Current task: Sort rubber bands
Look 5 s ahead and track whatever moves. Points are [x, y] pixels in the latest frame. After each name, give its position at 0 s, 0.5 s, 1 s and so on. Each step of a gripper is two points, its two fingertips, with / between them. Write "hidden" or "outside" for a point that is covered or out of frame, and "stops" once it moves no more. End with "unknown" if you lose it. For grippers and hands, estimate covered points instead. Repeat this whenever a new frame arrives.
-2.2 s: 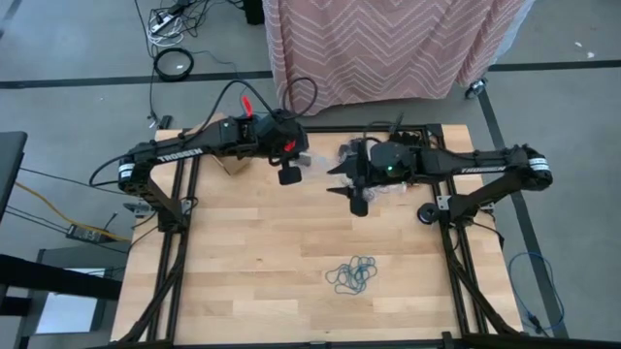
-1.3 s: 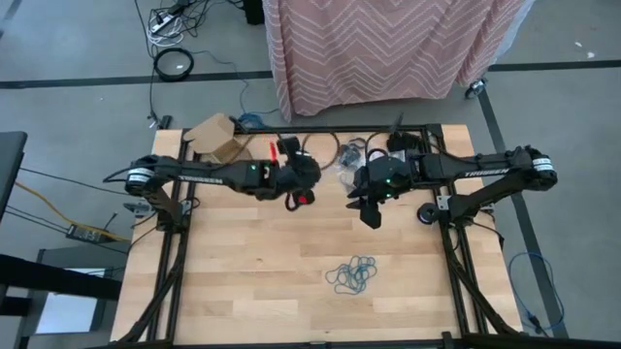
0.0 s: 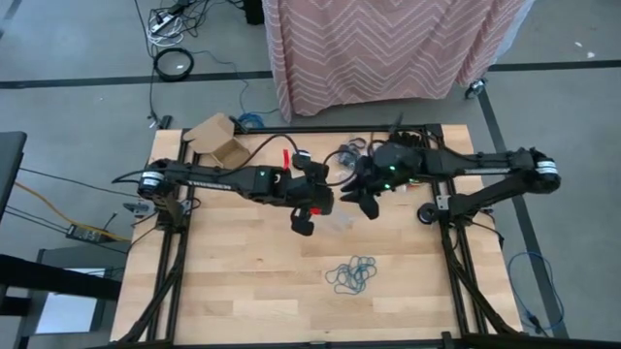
clear plastic zip bag: [336, 219] [333, 208] [332, 197] [332, 203] [332, 224] [331, 226] [330, 228] [330, 233] [331, 238] [331, 243] [332, 253]
robot's left gripper: [328, 200]/[328, 200] [326, 190]/[326, 190] [329, 164]/[329, 166] [318, 167]/[318, 179] [310, 194]/[310, 199] [319, 236]/[320, 239] [320, 247]/[322, 250] [310, 251]/[312, 254] [309, 252]/[310, 255] stops
robot's right gripper: [342, 200]/[343, 193] [333, 202]/[334, 199] [332, 184]/[332, 184] [333, 178]/[333, 178] [357, 194]/[357, 194] [345, 214]/[345, 213] [329, 201]/[327, 196] [328, 209]/[325, 202] [332, 221]/[330, 216] [327, 216]/[324, 211] [327, 230]/[323, 225]

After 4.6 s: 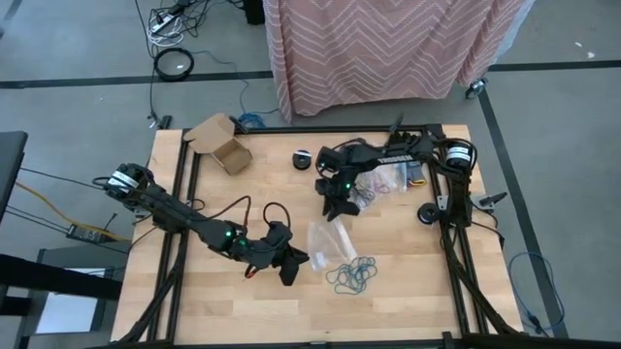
clear plastic zip bag: [331, 243] [333, 255] [332, 263] [331, 265] [331, 264] [331, 264] [331, 264] [331, 264] [331, 263] [330, 261] [324, 257]
robot's left gripper: [307, 255]/[308, 258] [306, 256]/[308, 260] [306, 256]/[308, 259] [302, 258]/[304, 261] [299, 263]/[300, 264] [307, 268]/[310, 268] [304, 273]/[307, 273] [305, 269]/[309, 269] [307, 262]/[310, 263] [311, 256]/[314, 256] [326, 239]/[328, 240]
robot's right gripper: [328, 221]/[324, 216] [328, 229]/[324, 223] [326, 244]/[323, 241] [328, 244]/[328, 244] [320, 212]/[320, 212] [336, 180]/[336, 179] [352, 202]/[353, 199] [346, 221]/[346, 216] [339, 240]/[339, 237] [331, 250]/[330, 247] [323, 248]/[323, 245]

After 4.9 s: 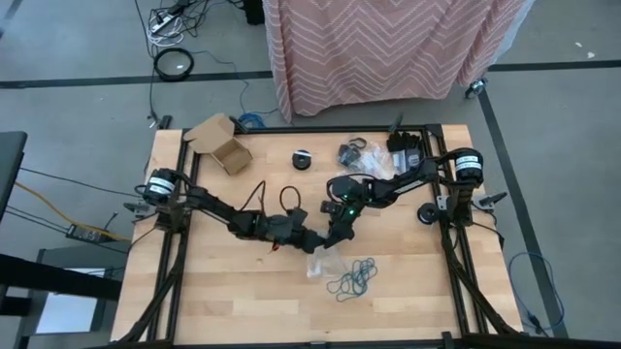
clear plastic zip bag: [325, 260] [321, 247] [318, 235] [314, 222] [314, 220] [314, 218] [315, 192] [317, 178] [319, 179] [316, 186] [306, 192]
robot's left gripper: [325, 240]/[328, 241] [328, 236]/[329, 238] [302, 226]/[302, 227] [317, 221]/[317, 221] [325, 217]/[325, 217] [314, 205]/[317, 213] [284, 181]/[291, 192] [301, 178]/[308, 188] [299, 175]/[302, 180] [295, 185]/[295, 186] [282, 190]/[282, 191]
robot's right gripper: [324, 248]/[323, 246] [322, 239]/[322, 239] [326, 225]/[325, 223] [327, 216]/[323, 209] [326, 216]/[325, 215] [323, 210]/[323, 209] [327, 187]/[327, 187] [339, 165]/[339, 165] [339, 169]/[339, 169] [340, 174]/[338, 172] [320, 181]/[319, 172]

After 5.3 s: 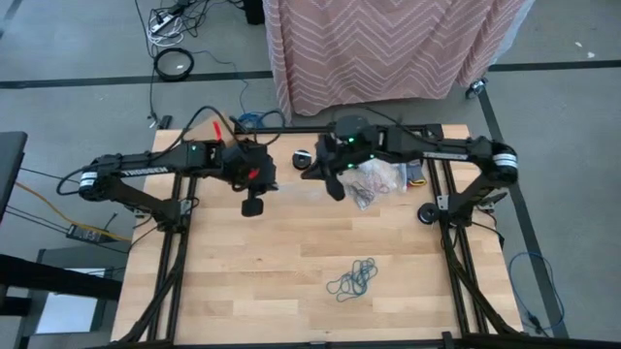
tangle of blue rubber bands: [351, 278] [351, 278] [351, 278] [351, 278] [351, 278] [351, 278] [351, 278] [351, 278] [351, 278] [349, 276] [342, 258]
robot's left gripper: [277, 188]/[277, 189] [285, 183]/[285, 185] [291, 196]/[290, 197] [301, 190]/[301, 192] [303, 192]/[303, 194] [292, 196]/[292, 197] [284, 198]/[284, 199] [283, 197]/[283, 198] [284, 196]/[284, 198] [283, 196]/[283, 197] [279, 194]/[279, 195]
robot's right gripper: [303, 178]/[302, 177] [303, 185]/[303, 185] [303, 184]/[303, 184] [296, 205]/[295, 203] [294, 204]/[292, 194] [305, 189]/[305, 179] [339, 195]/[339, 183] [359, 249]/[361, 237] [362, 270]/[364, 256] [365, 272]/[366, 267] [343, 240]/[343, 240]

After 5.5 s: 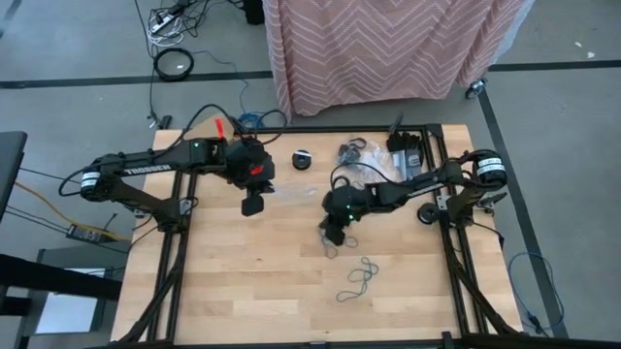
clear plastic zip bag: [294, 195] [294, 195] [294, 195] [294, 194] [294, 193] [294, 193] [294, 195] [296, 193] [299, 192] [302, 190] [315, 196]
single blue rubber band: [358, 279] [358, 279] [358, 279] [356, 280] [355, 281] [353, 282] [354, 284] [353, 267] [351, 245] [349, 222] [338, 191]
robot's left gripper: [273, 190]/[273, 191] [273, 190]/[273, 191] [273, 190]/[273, 191] [274, 189]/[274, 191] [274, 188]/[274, 190] [273, 188]/[273, 190] [273, 190]/[273, 191] [272, 190]/[272, 192] [273, 190]/[273, 191] [283, 185]/[283, 186] [296, 191]/[296, 192]
robot's right gripper: [319, 227]/[319, 227] [334, 252]/[334, 246] [368, 282]/[367, 269] [364, 263]/[364, 262] [328, 226]/[328, 226] [331, 261]/[330, 256] [360, 288]/[357, 275] [360, 290]/[356, 281] [352, 269]/[352, 269] [348, 225]/[348, 225] [341, 188]/[341, 188]

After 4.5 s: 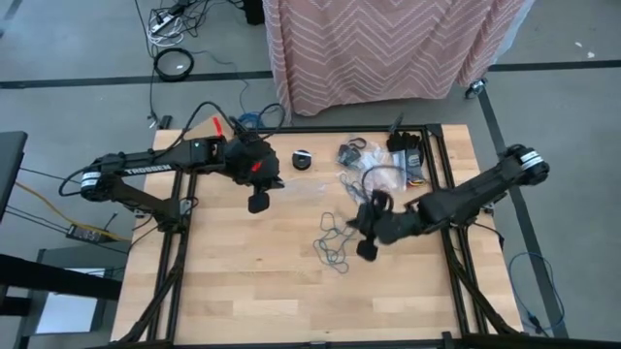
clear plastic zip bag: [302, 190] [315, 196] [327, 203] stops
single blue rubber band: [349, 222] [338, 191] [343, 191] [336, 186] [335, 187] [335, 189] [336, 191] [333, 197] stops
robot's left gripper: [283, 185]/[283, 186] [296, 191]/[296, 192] [311, 196]/[311, 197] stops
robot's right gripper: [348, 225]/[348, 225] [341, 188]/[341, 188] [339, 175]/[339, 175] [337, 173]/[337, 173] [334, 167]/[334, 167] [336, 172]/[336, 172] [340, 186]/[340, 186] [336, 198]/[336, 198] [335, 201]/[335, 201] [334, 194]/[334, 194] [335, 192]/[335, 190]

